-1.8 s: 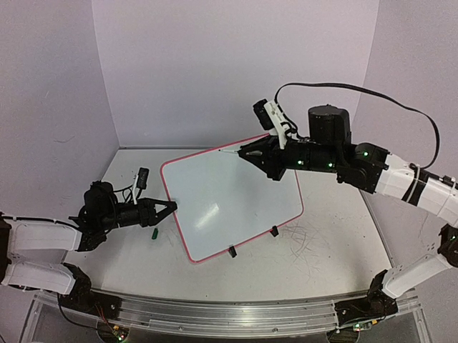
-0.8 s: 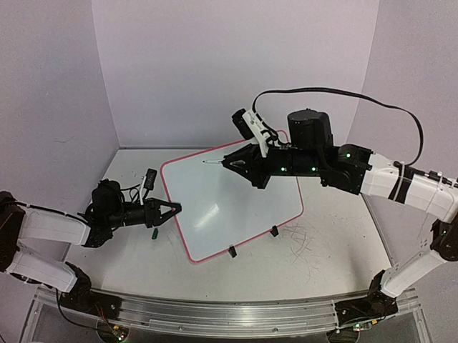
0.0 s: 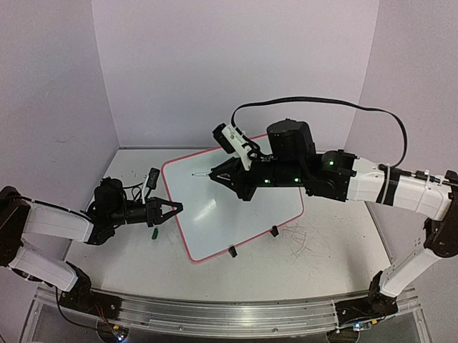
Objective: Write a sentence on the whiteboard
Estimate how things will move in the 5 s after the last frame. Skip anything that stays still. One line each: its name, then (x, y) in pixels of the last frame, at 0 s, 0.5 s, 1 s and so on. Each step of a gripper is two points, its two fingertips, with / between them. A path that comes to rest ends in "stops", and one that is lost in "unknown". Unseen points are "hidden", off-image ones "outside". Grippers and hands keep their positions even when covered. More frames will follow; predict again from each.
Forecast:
white marker pen: (211, 175) (214, 171) (216, 164) (214, 166) (202, 181) (198, 178) (194, 176) (192, 174) (194, 173) (194, 173) (190, 174)
right gripper: (209, 176)/(211, 170) (212, 172)/(215, 166) (215, 165)/(217, 159) (213, 167)/(216, 161) (200, 182)/(203, 176) (196, 180)/(199, 174) (192, 178)/(195, 172) (190, 177)/(193, 171) (192, 175)/(195, 169) (193, 174)/(196, 169) (189, 176)/(192, 170)

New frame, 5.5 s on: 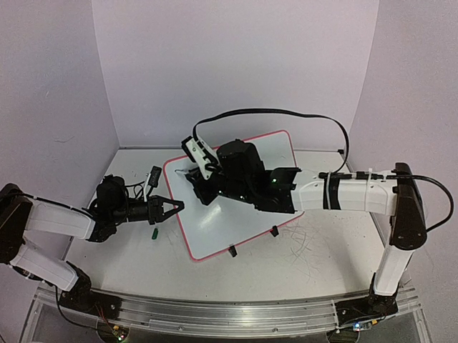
white marker pen: (187, 174) (185, 178) (186, 182) (192, 183) (196, 185) (198, 188) (197, 191) (193, 191) (187, 189) (192, 184) (197, 178)
right gripper: (185, 177)/(188, 171) (184, 180)/(187, 174) (185, 184)/(188, 178) (191, 186)/(194, 180) (195, 187)/(198, 182) (197, 189)/(200, 184) (196, 192)/(199, 187) (192, 193)/(195, 188) (187, 191)/(190, 186) (192, 185)/(194, 180) (196, 179)/(199, 174)

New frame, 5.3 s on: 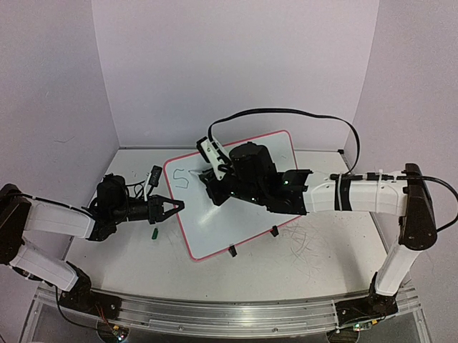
white marker pen: (200, 175) (200, 175) (199, 181) (199, 189) (203, 187) (200, 183) (198, 181) (200, 179) (216, 171) (212, 173) (209, 177)
right gripper: (199, 177)/(202, 171) (199, 177)/(202, 172) (198, 182)/(201, 177) (198, 190)/(201, 185) (202, 188)/(205, 183) (199, 184)/(202, 179) (196, 183)/(199, 177) (199, 181)/(202, 176) (215, 172)/(218, 167) (212, 174)/(215, 169) (209, 178)/(212, 173)

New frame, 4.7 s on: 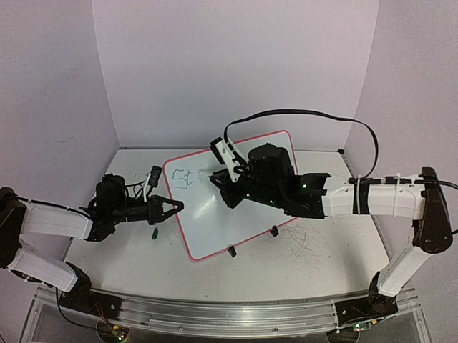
white marker pen: (210, 177) (209, 177) (209, 180) (210, 182) (210, 180) (207, 179) (206, 176) (206, 176) (207, 180) (207, 185) (208, 186)
right gripper: (209, 178)/(213, 173) (208, 179)/(212, 173) (209, 182)/(212, 177) (209, 183)/(212, 178) (210, 182)/(213, 177) (206, 180)/(210, 175) (205, 177)/(209, 172) (205, 177)/(209, 172) (206, 182)/(210, 177) (207, 186)/(210, 181) (207, 188)/(210, 183)

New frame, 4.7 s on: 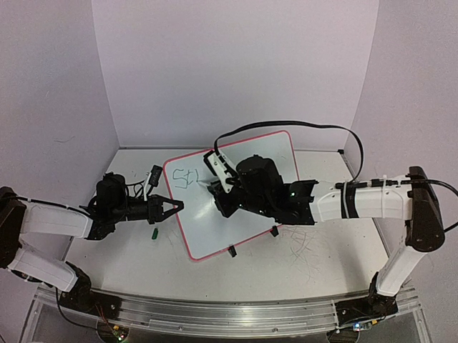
white marker pen: (208, 186) (208, 185) (208, 178) (213, 175) (221, 173) (217, 174) (215, 173) (214, 182) (217, 180) (220, 176) (224, 172)
right gripper: (207, 188)/(210, 183) (207, 187)/(210, 182) (207, 179)/(211, 174) (213, 177)/(216, 172) (220, 175)/(224, 170) (217, 175)/(220, 170) (214, 175)/(217, 170) (213, 184)/(216, 179) (217, 181)/(219, 176) (220, 177)/(223, 173) (223, 174)/(226, 169)

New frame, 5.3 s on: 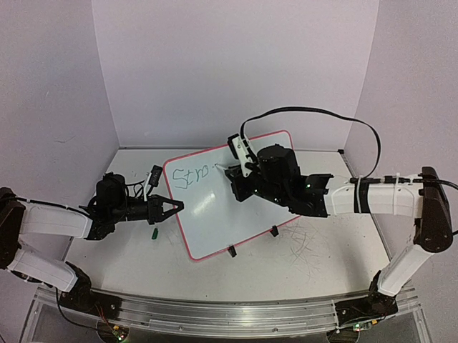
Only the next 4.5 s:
white marker pen: (225, 170) (224, 171) (221, 177) (221, 179) (221, 172) (222, 169) (225, 172) stops
right gripper: (225, 171)/(228, 167) (223, 173)/(227, 168) (221, 178)/(224, 174) (220, 180)/(223, 176) (220, 174)/(223, 170) (222, 171)/(225, 167) (223, 174)/(227, 169) (224, 175)/(227, 171) stops

